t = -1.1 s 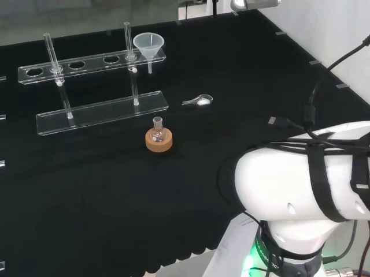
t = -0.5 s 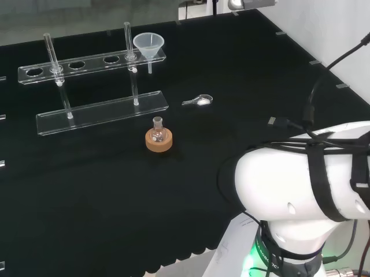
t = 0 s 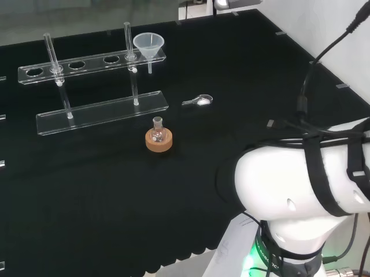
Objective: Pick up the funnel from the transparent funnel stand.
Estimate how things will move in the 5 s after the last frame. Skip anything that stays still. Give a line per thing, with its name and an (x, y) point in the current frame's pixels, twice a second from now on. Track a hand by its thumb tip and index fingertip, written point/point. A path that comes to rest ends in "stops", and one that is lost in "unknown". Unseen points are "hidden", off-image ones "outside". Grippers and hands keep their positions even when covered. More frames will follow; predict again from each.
robot hand: outside outside (158, 8)/(183, 2) (151, 16)/(176, 5) (141, 28)/(165, 12) (137, 37)/(160, 18) (138, 44)/(158, 24) (139, 51)/(156, 30) (143, 55)/(157, 35) (144, 56)/(157, 37) (143, 58)/(155, 39)

